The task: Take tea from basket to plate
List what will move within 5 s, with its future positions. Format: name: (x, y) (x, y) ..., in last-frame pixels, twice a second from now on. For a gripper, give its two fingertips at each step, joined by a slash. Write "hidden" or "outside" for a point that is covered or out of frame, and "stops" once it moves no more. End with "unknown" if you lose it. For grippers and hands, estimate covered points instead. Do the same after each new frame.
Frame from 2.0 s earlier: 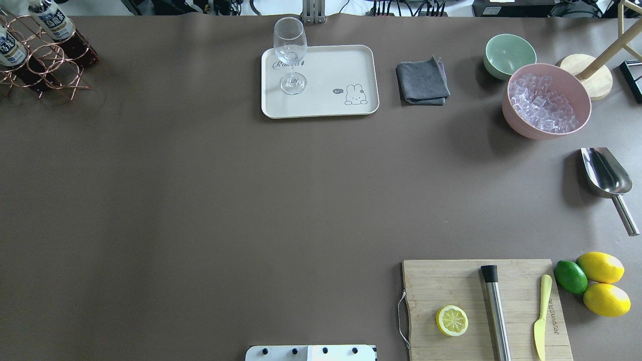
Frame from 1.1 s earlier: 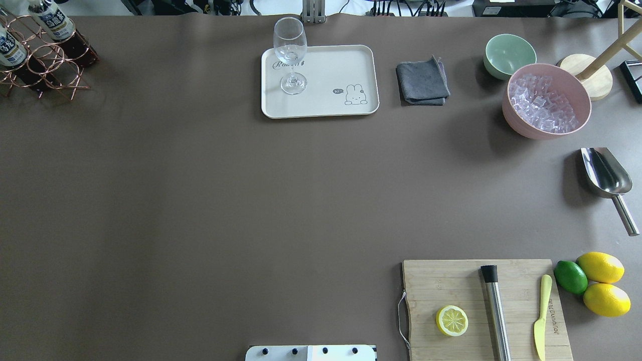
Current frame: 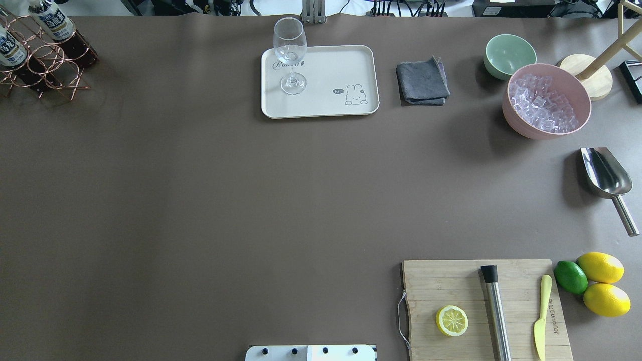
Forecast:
robot's right gripper: outside outside outside outside (626, 133)/outside (618, 137)/outside (613, 136)/(638, 128) (603, 133)/(627, 123) stops

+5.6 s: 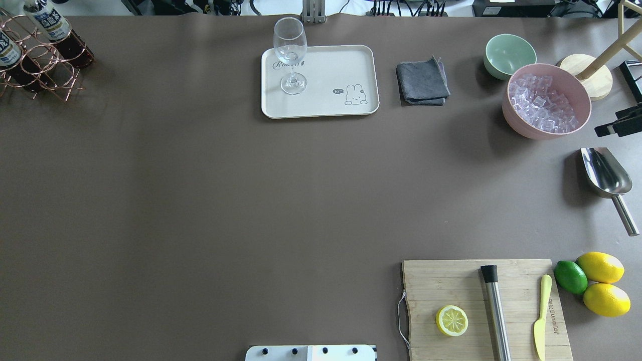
copper wire basket: (28, 55) (37, 51) (85, 109) (194, 142) (260, 160) (263, 169) (274, 168) (287, 163) (289, 164) stops
tea bottle with white cap: (59, 31) (67, 25) (137, 80) (241, 104) (301, 119) (305, 132) (313, 133) (324, 127) (327, 132) (330, 137) (332, 139)
tea bottle with white cap: (11, 57) (17, 57) (77, 112) (190, 148) (258, 169) (262, 179) (273, 179) (285, 174) (287, 178) (288, 182) (289, 183)
tea bottle with white cap: hidden hidden (49, 95) (146, 116) (211, 134) (216, 144) (226, 146) (237, 142) (240, 144) stops
robot's left gripper: outside outside (5, 4)/outside (172, 57)/(171, 42) (233, 96)/(231, 81) (242, 109)/(240, 95) (253, 124)/(252, 110) (263, 136)/(262, 123) (271, 142)/(269, 129) stops
robot's right gripper: (595, 132)/(614, 117) (554, 132)/(565, 108) (528, 116)/(537, 89) (512, 115)/(519, 87) (507, 132)/(510, 98) (494, 146)/(496, 108) (452, 168)/(455, 129) (422, 173)/(425, 133) (404, 184)/(406, 145) (392, 179)/(394, 139) (371, 169)/(375, 129)

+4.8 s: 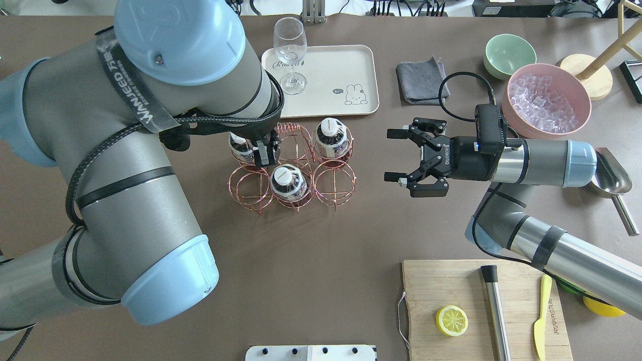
tea bottle with white cap: (332, 139) (332, 139) (332, 139) (334, 139) (334, 140) (333, 140) (332, 138) (330, 128) (336, 105) (345, 75) (359, 46)
robot's right gripper: (384, 175)/(387, 135) (356, 162)/(361, 122) (342, 152)/(349, 108) (327, 157)/(334, 113) (320, 161)/(327, 119) (317, 155)/(324, 121) (322, 134)/(325, 118) (329, 116)/(333, 100) (326, 100)/(330, 84) (324, 68)/(329, 51) outside

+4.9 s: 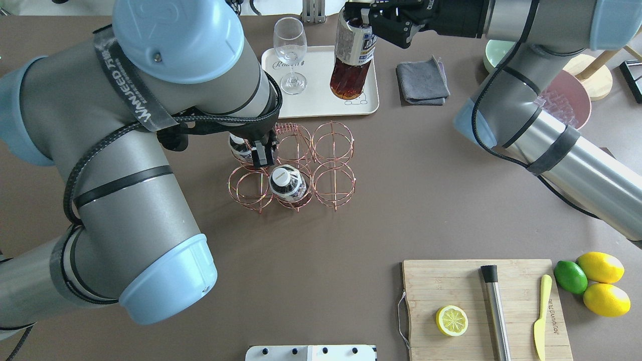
copper wire basket: (291, 165) (287, 164) (274, 157) (243, 137) (186, 123) (95, 85) (49, 65) (17, 57) (6, 53) (8, 52) (16, 56)
tea bottle with white cap: (353, 52) (379, 21) (388, 9) (368, 38) (359, 56) (356, 63) stops
tea bottle with white cap: (288, 183) (285, 185) (273, 178) (241, 158) (180, 142) (84, 105) (33, 84) (5, 75) stops
tea bottle with white cap: (244, 147) (239, 153) (224, 149) (195, 126) (136, 109) (44, 68) hidden hidden hidden hidden hidden
robot's left gripper: (271, 142)/(269, 129) (264, 134)/(262, 121) (238, 108)/(235, 94) (198, 86)/(196, 72) (128, 69)/(127, 55) outside outside outside outside outside outside
robot's right gripper: (344, 10)/outside outside outside (360, 2)/outside (351, 26)/(363, 19) (348, 32)/(360, 25) (350, 32)/(362, 24) (349, 35)/(361, 28) (349, 37)/(361, 30) (343, 42)/(367, 27) (342, 45)/(372, 24)

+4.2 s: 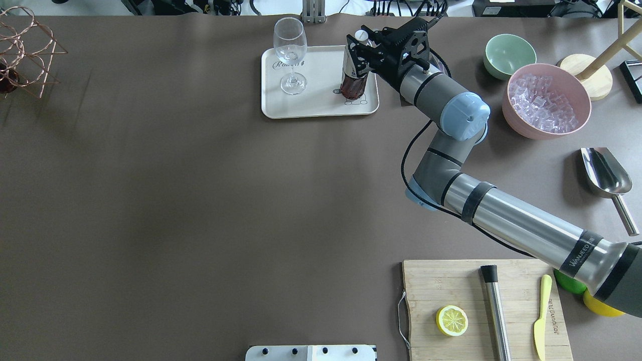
copper wire basket: (4, 50) (11, 54) (19, 58) (25, 61) (27, 64) stops
robot's right gripper: (348, 37)/(361, 29) (341, 46)/(372, 25) (346, 40)/(375, 17) (373, 38)/(399, 14) (413, 70)/(438, 50) (440, 102)/(467, 86) (506, 148)/(537, 135) (594, 174)/(629, 170) outside outside outside

